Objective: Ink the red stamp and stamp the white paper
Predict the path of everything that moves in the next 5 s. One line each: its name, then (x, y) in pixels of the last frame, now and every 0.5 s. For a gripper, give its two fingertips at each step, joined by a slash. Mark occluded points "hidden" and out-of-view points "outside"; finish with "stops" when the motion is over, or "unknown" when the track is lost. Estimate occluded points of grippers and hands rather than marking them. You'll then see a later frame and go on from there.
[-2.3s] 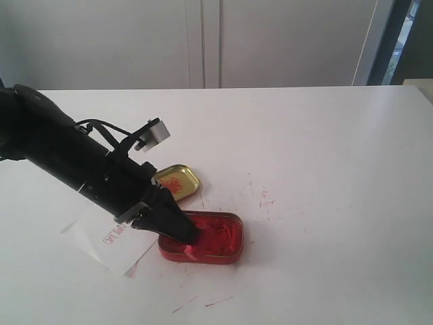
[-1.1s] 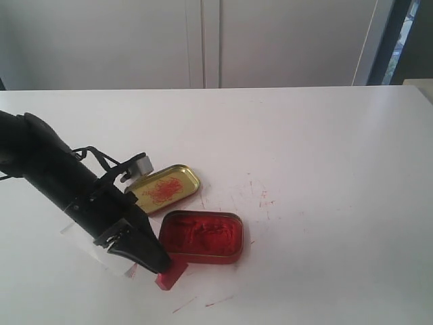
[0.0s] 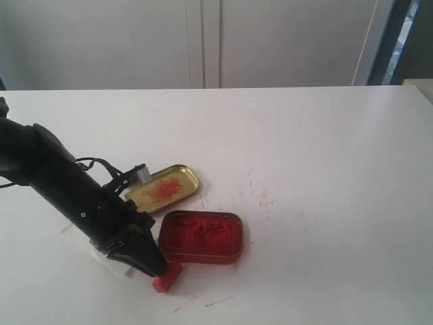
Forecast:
red stamp: (162, 274) (159, 274) (156, 273) stops
robot's left gripper: (160, 277)/(168, 274) (153, 269)/(166, 264) (126, 252)/(141, 247) (137, 231)/(139, 230) (86, 169)/(88, 169) (54, 161)/(56, 162) (54, 158)/(56, 159) (48, 156)/(51, 156) outside/(1, 225) outside outside

